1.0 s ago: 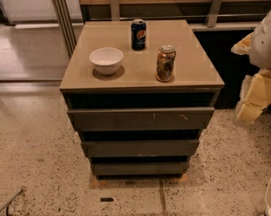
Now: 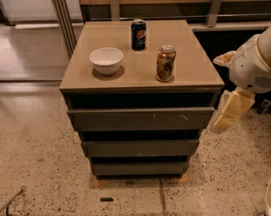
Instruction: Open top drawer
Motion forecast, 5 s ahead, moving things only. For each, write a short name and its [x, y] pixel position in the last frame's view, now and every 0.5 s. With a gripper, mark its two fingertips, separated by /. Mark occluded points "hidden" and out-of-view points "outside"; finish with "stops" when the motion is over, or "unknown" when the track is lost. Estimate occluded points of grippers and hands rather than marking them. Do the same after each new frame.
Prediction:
robot gripper: [214, 61]/[215, 131] [199, 72]/[192, 136] [179, 86]/[171, 142] [168, 91]/[160, 143] [162, 95]/[156, 140] [160, 97]/[154, 137] [160, 97]/[155, 138] [165, 97]/[160, 141] [169, 100]/[164, 144] [174, 101]/[168, 144] [175, 100]/[169, 142]

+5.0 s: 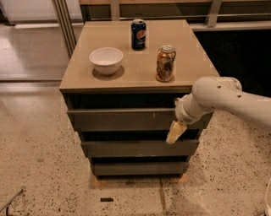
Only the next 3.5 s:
gray top drawer: [141, 118] [141, 118] [141, 118] [141, 118] [141, 119] [141, 122] [141, 125] [141, 129]
robot gripper: [175, 100]/[169, 142] [173, 100]/[170, 141] [172, 100]/[170, 140] [173, 102]/[171, 143] [174, 103]/[171, 145] [175, 105]/[173, 147] [175, 111]/[173, 154] [174, 116]/[174, 161]

